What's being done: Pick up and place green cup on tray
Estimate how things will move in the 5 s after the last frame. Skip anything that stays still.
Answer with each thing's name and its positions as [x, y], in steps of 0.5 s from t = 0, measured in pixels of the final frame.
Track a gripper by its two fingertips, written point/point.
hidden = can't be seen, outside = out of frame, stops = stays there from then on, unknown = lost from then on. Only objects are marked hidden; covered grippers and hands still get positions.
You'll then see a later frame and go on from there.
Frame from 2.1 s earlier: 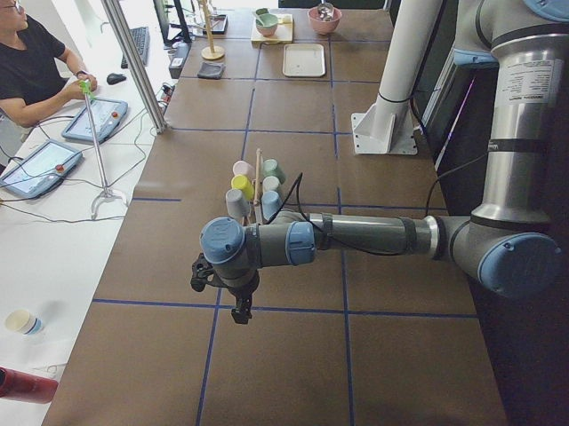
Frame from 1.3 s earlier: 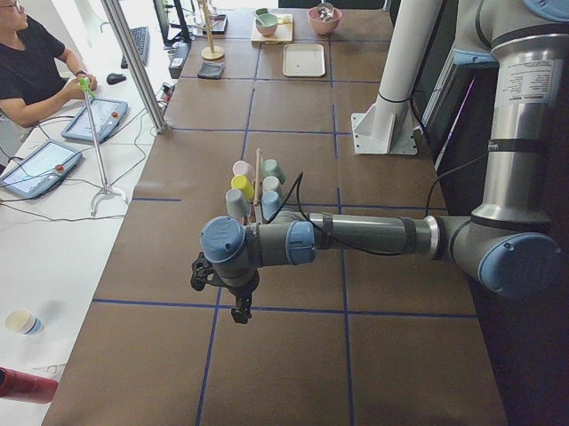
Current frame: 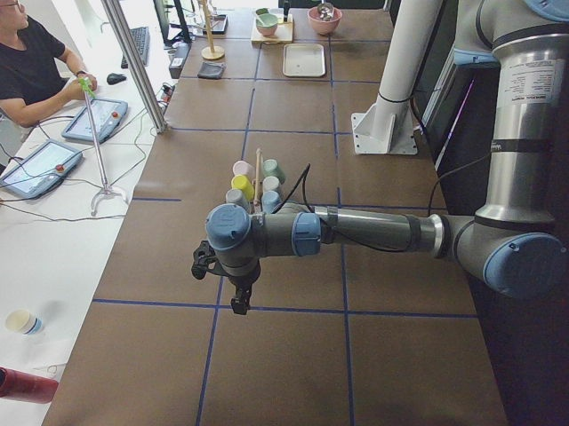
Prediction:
robot's right gripper: [285, 23]/[286, 15] [296, 36]/[296, 29] [299, 45]/[299, 37] [301, 49]/[301, 41] [303, 50]/[302, 42] stops

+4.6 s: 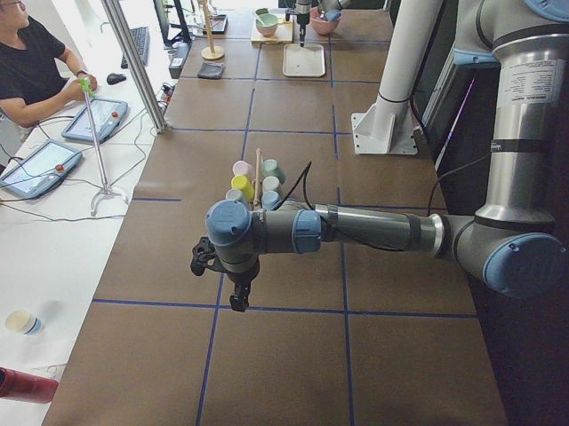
cream rectangular tray: [304, 60] [304, 60] [303, 60] [303, 60] [295, 55] [282, 59] [273, 77] [279, 99] [285, 120] [287, 127] [287, 129]
robot's right gripper: [302, 47]/[302, 45] [302, 47]/[302, 46] [302, 47]/[302, 46] [302, 43]/[302, 43] [297, 36]/[297, 36] [280, 43]/[280, 42] [278, 72]/[278, 71] [282, 95]/[282, 95] [288, 105]/[288, 105] [290, 108]/[290, 107] [287, 105]/[288, 101]

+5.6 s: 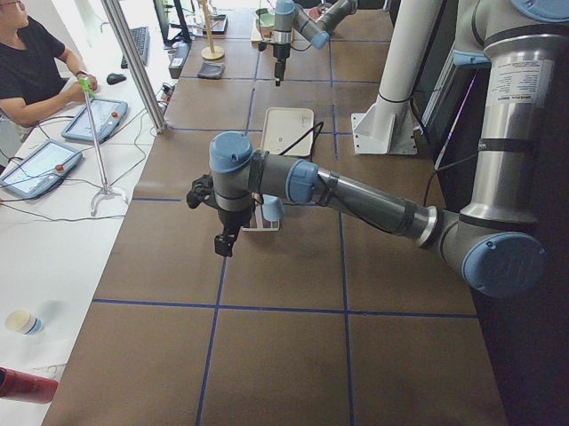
robot's left gripper: [229, 256]/[245, 230] [234, 209]/[256, 194] [248, 175]/[272, 173] [267, 144]/[291, 153] [277, 134]/[298, 149] [280, 133]/[297, 152] [285, 141]/[298, 158] [285, 151]/[296, 166] [283, 157]/[294, 171] [278, 159]/[289, 174] [269, 163]/[281, 178]
robot's right gripper: [280, 90]/[283, 84] [270, 76]/[274, 70] [269, 67]/[270, 60] stops

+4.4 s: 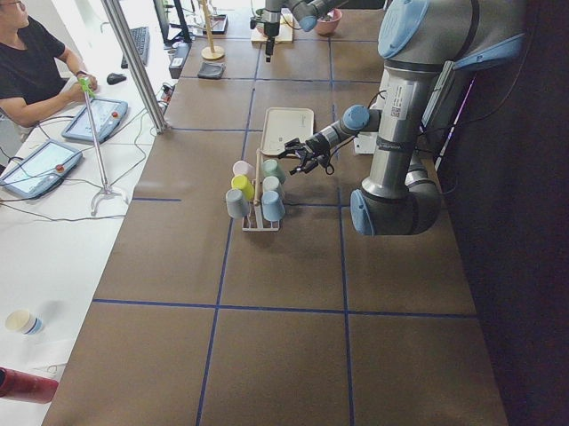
green cup: [274, 171] [274, 171] [274, 171] [273, 170] [273, 170] [271, 166] [269, 163] [269, 161] [268, 155] [268, 148] [268, 140]
robot's left gripper: [279, 159]/[290, 173] [271, 163]/[282, 177] [264, 163]/[276, 178] [265, 169]/[276, 184] [265, 168]/[275, 182] [263, 164]/[271, 175] [262, 162]/[270, 172] [263, 161]/[270, 172] [263, 157]/[271, 168] [264, 153]/[272, 164] [261, 139]/[269, 151]

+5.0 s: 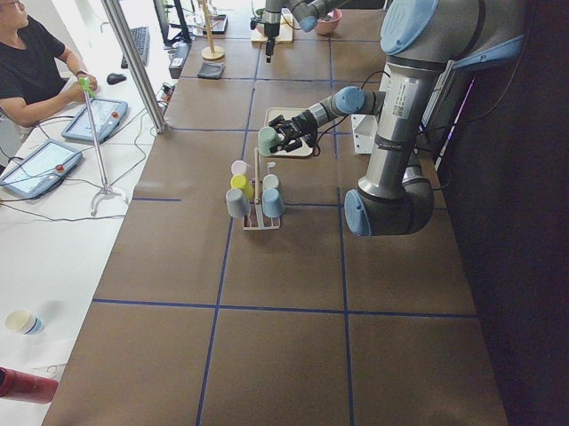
green cup: [268, 140] [274, 132] [281, 124] [285, 117] [280, 112] [274, 108] [272, 108] [272, 111] [271, 115] [273, 117] [276, 118]
robot's left gripper: [261, 139]/[269, 151] [259, 116]/[268, 131] [270, 121]/[282, 132] [277, 113]/[288, 116] [274, 103]/[284, 99] [268, 105]/[277, 98] [264, 111]/[273, 103] [263, 112]/[271, 104] [263, 119]/[272, 111] [270, 121]/[278, 113] [272, 122]/[280, 114]
robot's right gripper: [270, 65]/[272, 58] [269, 64]/[271, 56] [266, 61]/[269, 54] [265, 59]/[268, 52] [264, 58]/[267, 51] [266, 56]/[268, 49] [268, 42]/[267, 34] [268, 29]/[266, 21] stops

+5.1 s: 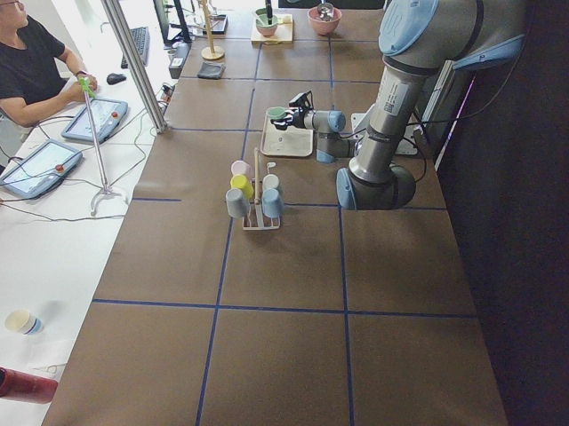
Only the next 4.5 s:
robot's left gripper: [272, 122]/[281, 114] [273, 122]/[281, 115] [273, 122]/[282, 113] [272, 121]/[284, 110] [274, 100]/[287, 90] [262, 86]/[276, 78] [243, 108]/[258, 98] [242, 144]/[254, 127] [246, 193]/[256, 173] [239, 241]/[248, 216]
robot's right gripper: [271, 26]/[269, 19] [271, 27]/[269, 19] [271, 27]/[269, 19] [271, 27]/[269, 19] [271, 26]/[269, 18] [268, 17]/[267, 9] [270, 11]/[268, 4] stops

